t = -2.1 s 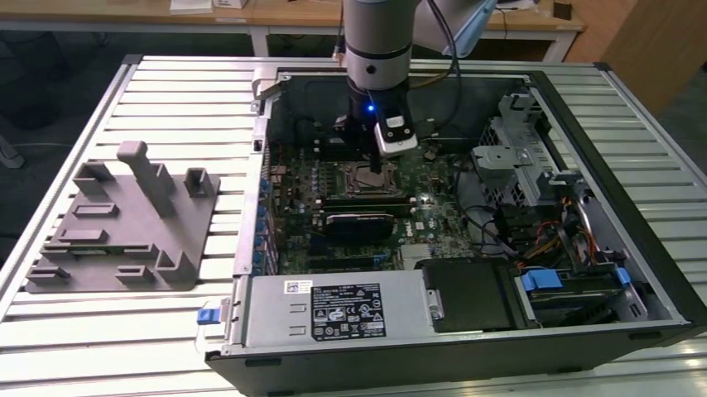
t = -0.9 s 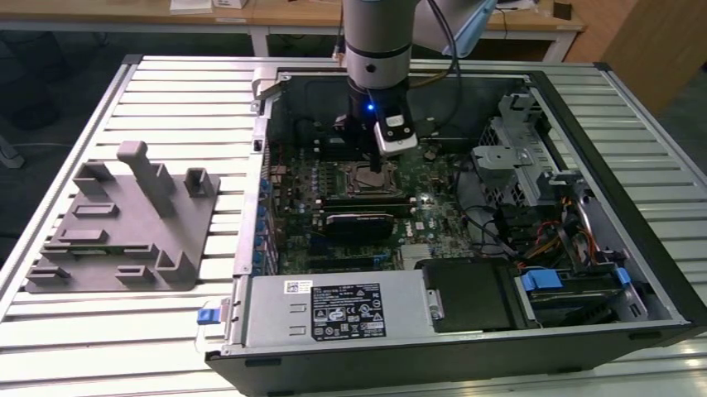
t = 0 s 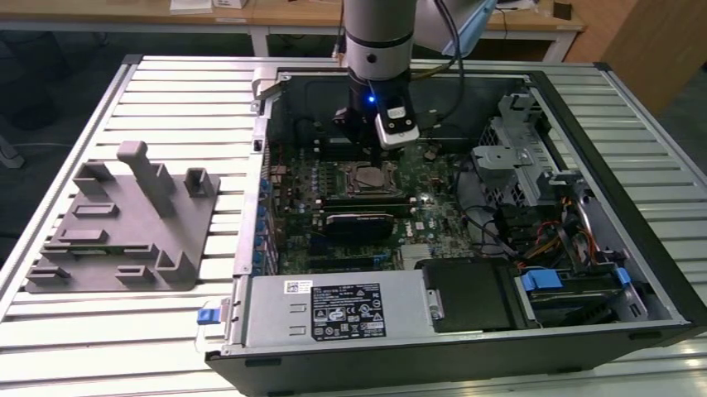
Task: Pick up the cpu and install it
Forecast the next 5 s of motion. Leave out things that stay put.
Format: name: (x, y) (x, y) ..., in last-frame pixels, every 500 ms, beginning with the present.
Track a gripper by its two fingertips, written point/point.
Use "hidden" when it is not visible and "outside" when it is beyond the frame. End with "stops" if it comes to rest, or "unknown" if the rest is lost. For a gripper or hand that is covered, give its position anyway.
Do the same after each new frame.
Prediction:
gripper: (376, 163)/(376, 163) (376, 163)/(376, 163) (376, 163)/(376, 163) (377, 165)/(376, 165) (377, 167)/(376, 167) (377, 169)/(377, 169) (377, 171)/(377, 171) (378, 173)/(377, 173) (377, 176)/(377, 176) (376, 179)/(375, 179) (374, 182)/(374, 182)

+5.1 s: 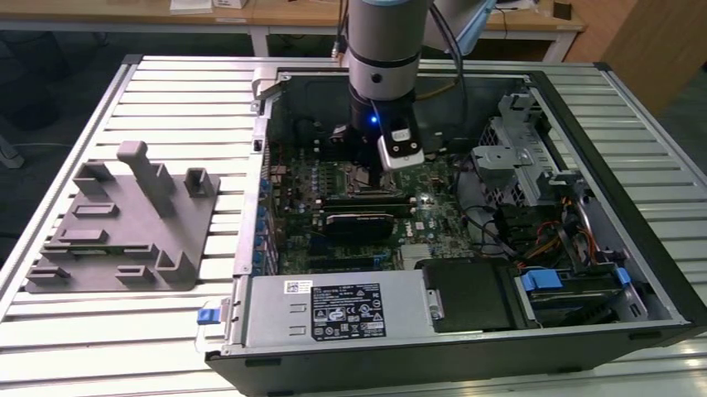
gripper: (374, 182)/(373, 182) (374, 184)/(373, 184) (372, 185)/(372, 185) (372, 185)/(372, 185) (372, 185)/(371, 185) (371, 185)/(370, 185) (369, 186)/(368, 186) (368, 186)/(368, 186) (367, 186)/(366, 186) (361, 187)/(361, 187) (355, 188)/(355, 188)

